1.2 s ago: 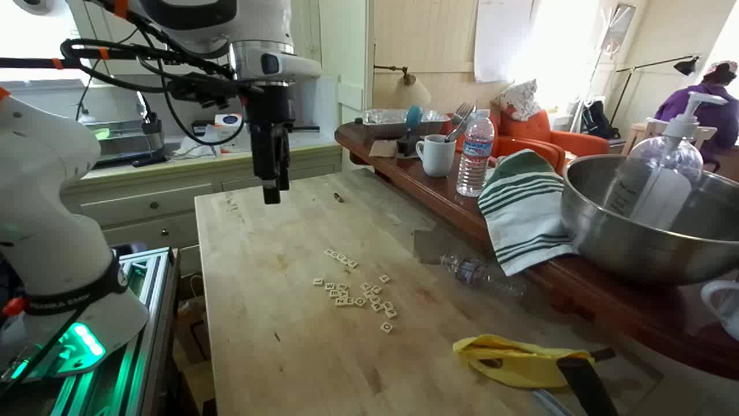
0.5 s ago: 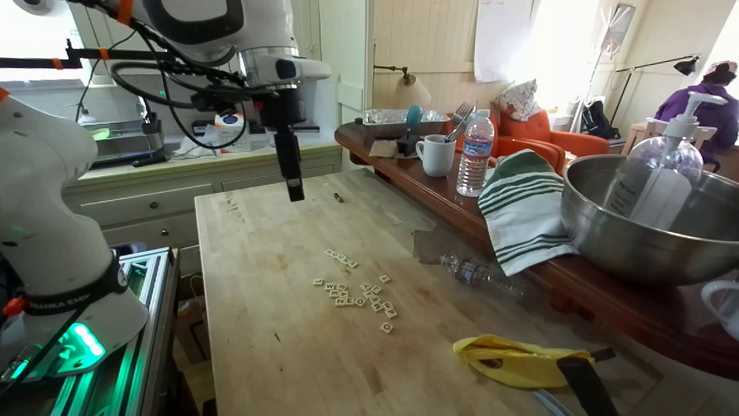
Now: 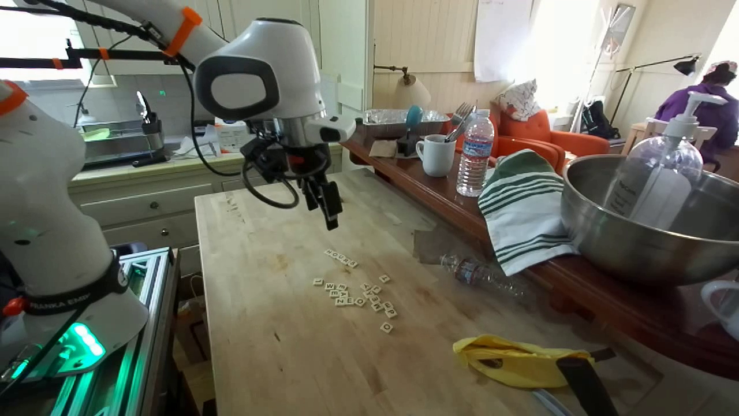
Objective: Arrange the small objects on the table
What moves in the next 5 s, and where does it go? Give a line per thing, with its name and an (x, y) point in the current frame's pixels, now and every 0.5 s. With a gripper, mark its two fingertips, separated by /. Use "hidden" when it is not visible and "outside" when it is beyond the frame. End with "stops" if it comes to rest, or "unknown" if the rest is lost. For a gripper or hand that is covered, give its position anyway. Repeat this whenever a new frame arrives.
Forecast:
cream letter tile: (352, 263) (352, 263) (352, 263) (352, 263) (352, 263) (352, 265) (358, 277) (369, 298) stops
cream letter tile: (366, 287) (366, 287) (366, 287) (366, 287) (366, 287) (366, 287) (369, 293) (374, 305) stops
gripper: (333, 228)/(314, 210) (335, 236)/(314, 216) (346, 243)/(329, 232) (348, 255)/(345, 254) (352, 257)/(352, 257) (356, 258)/(356, 258) (358, 262)/(357, 262) (373, 293)/(373, 293) (370, 272)/(370, 272) (361, 250)/(353, 245) (357, 254)/(335, 241)

